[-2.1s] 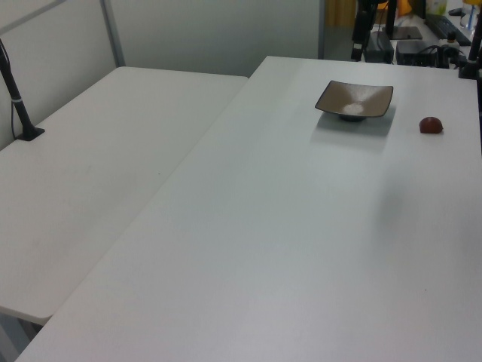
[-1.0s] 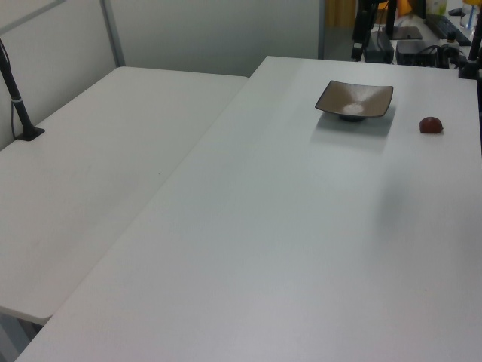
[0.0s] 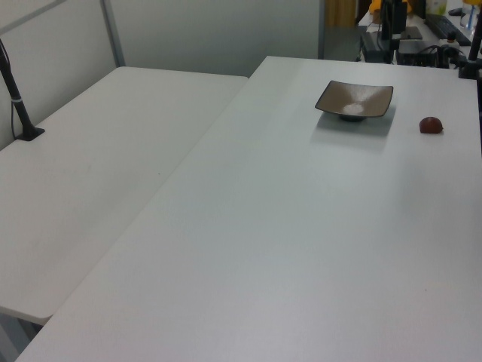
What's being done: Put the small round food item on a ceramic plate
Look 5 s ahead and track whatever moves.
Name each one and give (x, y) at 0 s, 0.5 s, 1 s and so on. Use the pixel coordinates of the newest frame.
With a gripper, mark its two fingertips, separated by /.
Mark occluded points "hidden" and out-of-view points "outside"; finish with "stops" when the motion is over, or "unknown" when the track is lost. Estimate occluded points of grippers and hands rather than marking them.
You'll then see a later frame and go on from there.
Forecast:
small brown round food item: (431, 125) (431, 125) (431, 125) (431, 125) (431, 125) (431, 125) (431, 125) (431, 125) (431, 126) (432, 126) (432, 113)
gripper: (386, 41)/(394, 51) (393, 37)/(398, 47) (404, 43)/(406, 52) (411, 65)/(413, 76) (420, 83)/(422, 96) (427, 98)/(431, 112) (431, 104)/(439, 119) (428, 115)/(436, 130) (430, 122)/(434, 131) (431, 126)/(433, 130) (433, 116)/(435, 119)

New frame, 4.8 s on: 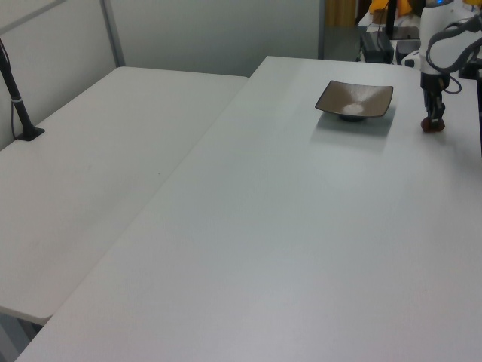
small brown round food item: (432, 124) (431, 90) (416, 58) (395, 61) (378, 75) (366, 92) (359, 99) (357, 103) stops
gripper: (432, 123)/(434, 127) (431, 91)/(433, 94) (416, 57)/(417, 60) (394, 60)/(394, 63) (378, 75)/(377, 80) (366, 92)/(365, 96) (359, 99)/(357, 104) (361, 93)/(357, 105) (364, 68)/(360, 81) (391, 18)/(386, 27) (379, 22)/(371, 30)

